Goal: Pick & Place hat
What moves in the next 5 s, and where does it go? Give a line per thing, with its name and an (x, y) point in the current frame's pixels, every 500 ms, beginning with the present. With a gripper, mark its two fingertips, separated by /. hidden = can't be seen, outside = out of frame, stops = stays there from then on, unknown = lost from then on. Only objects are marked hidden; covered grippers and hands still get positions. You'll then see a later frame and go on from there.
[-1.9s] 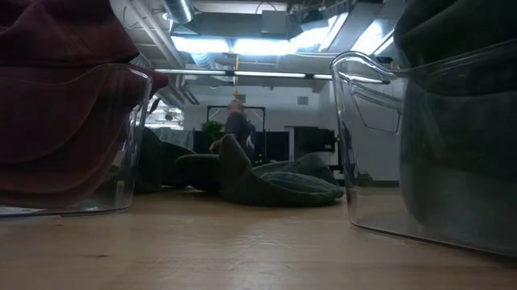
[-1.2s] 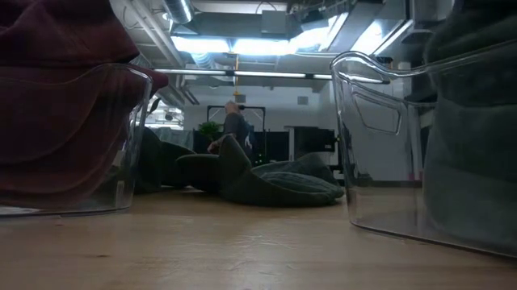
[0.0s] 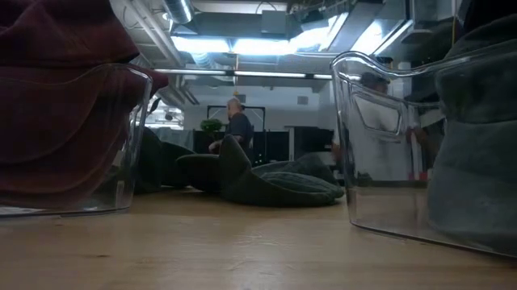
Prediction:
dark green baseball cap: (482, 134) (478, 143) stops
dark green baseball cap: (279, 179) (279, 179) (279, 179) (279, 179) (279, 179) (279, 179) (280, 180) (268, 177) (235, 167) (195, 151) (178, 113)
dark green baseball cap: (166, 164) (166, 164) (166, 164) (166, 164) (166, 164) (166, 164) (166, 164) (164, 164) (161, 164) (155, 164) (131, 164)
clear plastic bin with maroon caps: (65, 137) (65, 137) (65, 137) (65, 137) (65, 137) (65, 137) (65, 137) (65, 137) (65, 137) (65, 137) (34, 130)
right gripper: (489, 34)/(501, 34) (477, 40)/(501, 36) (397, 52)/(432, 52) (343, 72)/(368, 81) (330, 143)/(355, 141) (315, 184)/(339, 181) (311, 189)/(330, 188) (297, 184)/(312, 185) (269, 166)/(280, 168) (241, 133)/(249, 137) (217, 71)/(221, 78)

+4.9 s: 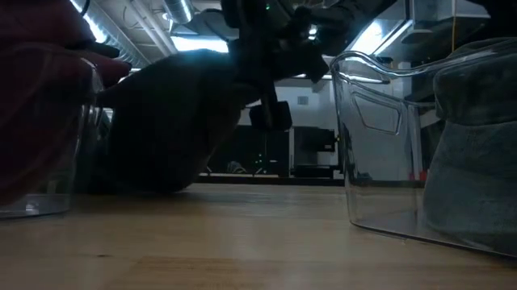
dark green baseball cap: (171, 119) (205, 90) (213, 67) (215, 52) (217, 57) (227, 78) (228, 97) (227, 107) (225, 105) (222, 100) (220, 97)
left gripper: (120, 52)/(129, 68) (120, 51)/(131, 66) (120, 51)/(131, 66) (121, 48)/(131, 65) (128, 36)/(134, 58) (135, 24)/(130, 10) (175, 15)/(167, 0) (206, 27)/(199, 19) (213, 49)/(205, 48) (209, 55)/(201, 57) (205, 53)/(200, 55)
right gripper: (214, 79)/(218, 85) (231, 40)/(235, 46) (237, 18)/(241, 25) (239, 7)/(243, 14) (241, 11)/(245, 17) (249, 30)/(253, 36) (248, 49)/(252, 55) (240, 61)/(244, 67) (232, 62)/(237, 68) (229, 57)/(235, 66) (228, 52)/(236, 66)

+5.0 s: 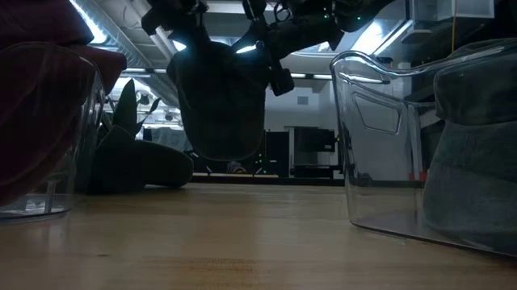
dark green baseball cap: (220, 97) (212, 109) (202, 103) (196, 99) (205, 93) (220, 87) (239, 79) (272, 74) (305, 43) (333, 25) (362, 7)
dark green baseball cap: (131, 164) (121, 164) stops
left gripper: (205, 53)/(200, 55) (176, 55)/(171, 56) (173, 44)/(169, 46) (187, 33)/(182, 34) (202, 28)/(197, 30) (209, 26)/(204, 28) (210, 17)/(205, 17) (211, 6)/(201, 0) (207, 7)/(198, 0) (208, 9)/(198, 0) (209, 11)/(199, 0)
right gripper: (228, 52)/(236, 66) (220, 33)/(226, 48) (215, 16)/(226, 40) (199, 2)/(207, 31) (208, 18)/(215, 30) (218, 21)/(223, 26) (233, 8)/(238, 13) (269, 1)/(275, 4) (295, 0)/(301, 0) outside outside

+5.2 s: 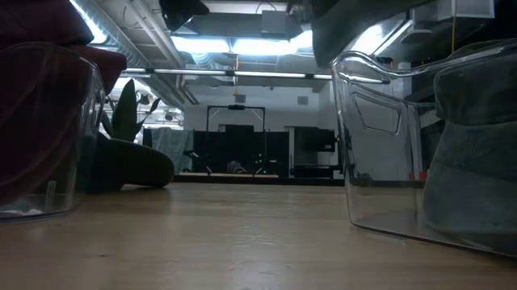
dark green baseball cap: (373, 0) hidden (446, 0) (451, 16) (461, 42) (471, 64) (467, 72) (462, 83) (475, 89) (482, 97) (482, 100)

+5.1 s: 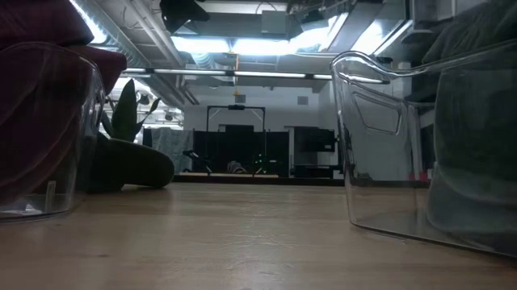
left gripper: (209, 18)/(204, 0) (209, 18)/(204, 0) (209, 19)/(206, 0) (209, 20)/(207, 0) (209, 21)/(208, 1) (209, 23)/(209, 4) (208, 29)/(212, 10) (194, 42)/(201, 16) (180, 55)/(189, 22) (164, 82)/(174, 55) (146, 120)/(156, 106)
right gripper: outside outside outside outside (411, 5)/(450, 0) (394, 19)/(433, 10) (394, 38)/(376, 59) (391, 71)/(388, 90) (387, 105)/(399, 121) (385, 118)/(404, 133) (385, 118)/(404, 133)

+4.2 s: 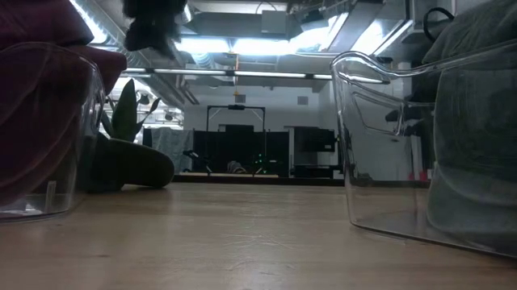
dark green baseball cap: (118, 164) (118, 164) (118, 164) (120, 163) (146, 142) (213, 101) (266, 54) (287, 21) (289, 11) (294, 2) hidden
left gripper: (174, 60)/(184, 24) (157, 98)/(167, 75) (139, 136)/(149, 127) (128, 160)/(134, 160) (159, 121)/(164, 121) (211, 66)/(215, 65) (252, 19)/(255, 18) (267, 3)/(271, 3) (271, 0)/(275, 0) outside outside
right gripper: (385, 118)/(404, 133) (385, 118)/(404, 133) (385, 118)/(404, 133) (385, 118)/(404, 133) (385, 118)/(404, 133) (385, 118)/(404, 133) (387, 116)/(404, 134) (398, 103)/(402, 138) (419, 75)/(433, 92) (385, 32)/(418, 29) (371, 15)/(403, 10)

